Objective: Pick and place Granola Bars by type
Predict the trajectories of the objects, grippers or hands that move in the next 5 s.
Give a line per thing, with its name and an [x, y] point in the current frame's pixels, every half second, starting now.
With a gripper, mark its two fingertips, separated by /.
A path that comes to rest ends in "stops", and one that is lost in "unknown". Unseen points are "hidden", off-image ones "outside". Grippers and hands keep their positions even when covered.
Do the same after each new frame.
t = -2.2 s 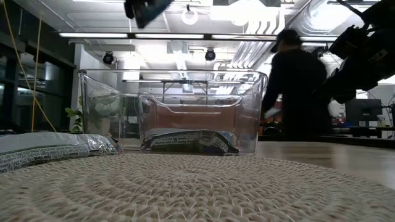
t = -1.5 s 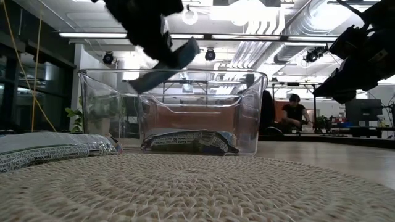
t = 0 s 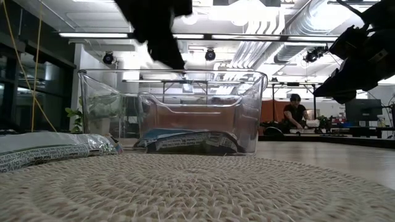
blue granola bar: [176, 139] [176, 139] [176, 139] [176, 139] [176, 139] [176, 139] [181, 139] [187, 139] stops
dark granola bar: [195, 143] [195, 143] [195, 143] [195, 143] [195, 143] [196, 143] [201, 143] [208, 144] stops
clear plastic bin: [173, 112] [173, 112] [173, 112] [173, 112] [173, 112] [173, 112] [179, 112] [186, 113] stops
yellowish granola bar: hidden hidden hidden hidden hidden hidden hidden hidden hidden [31, 105] [86, 2]
robot's left gripper: [184, 74]/[183, 67] [154, 7]/outside [74, 14]/[82, 5] [31, 82]/[43, 67] outside/[13, 99] [5, 149]/[12, 136] [34, 149]/[44, 139] [23, 160]/[32, 151] outside/[1, 161] outside outside

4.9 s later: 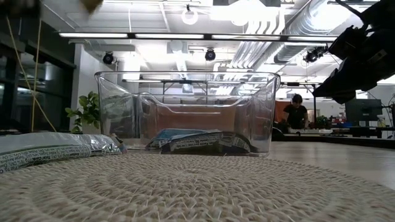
yellowish granola bar: [86, 2] hidden hidden hidden [195, 59] [188, 79] [185, 105] [186, 115] hidden hidden hidden
robot's left gripper: outside outside outside outside [192, 57]/[192, 55] [179, 84]/[177, 84] [179, 106]/[177, 106] [175, 117]/[173, 117] [181, 114]/[174, 116] [195, 49]/[197, 46] outside

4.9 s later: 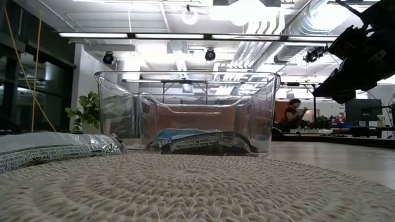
white and silver granola bar: [49, 149] [49, 149] [49, 149] [49, 149] [49, 149] [49, 149] [49, 149] [49, 149] [49, 149] [51, 147] [49, 122]
robot's left gripper: outside outside outside [43, 9]/outside [21, 90]/[37, 72] [21, 129]/[36, 113] [39, 127]/[57, 105] [28, 167]/[46, 149] [14, 176]/[23, 166] [3, 175]/[6, 169] outside

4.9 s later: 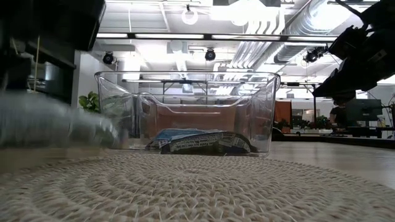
white and silver granola bar: [49, 122] hidden hidden hidden hidden [199, 78] [205, 81] [202, 99] [194, 116] [191, 123] [188, 130]
robot's left gripper: outside outside outside outside outside [188, 64]/[186, 67] [194, 80]/[192, 85] [191, 83]/[188, 88] [186, 92]/[182, 98] [177, 80]/[170, 89] [194, 32]/[196, 36]

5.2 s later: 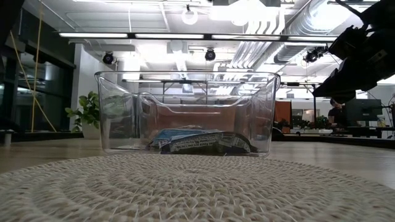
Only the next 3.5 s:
robot's left gripper: [208, 3]/outside outside outside outside outside [78, 2]/[78, 2] [76, 39]/[76, 39] [82, 46]/[82, 46]

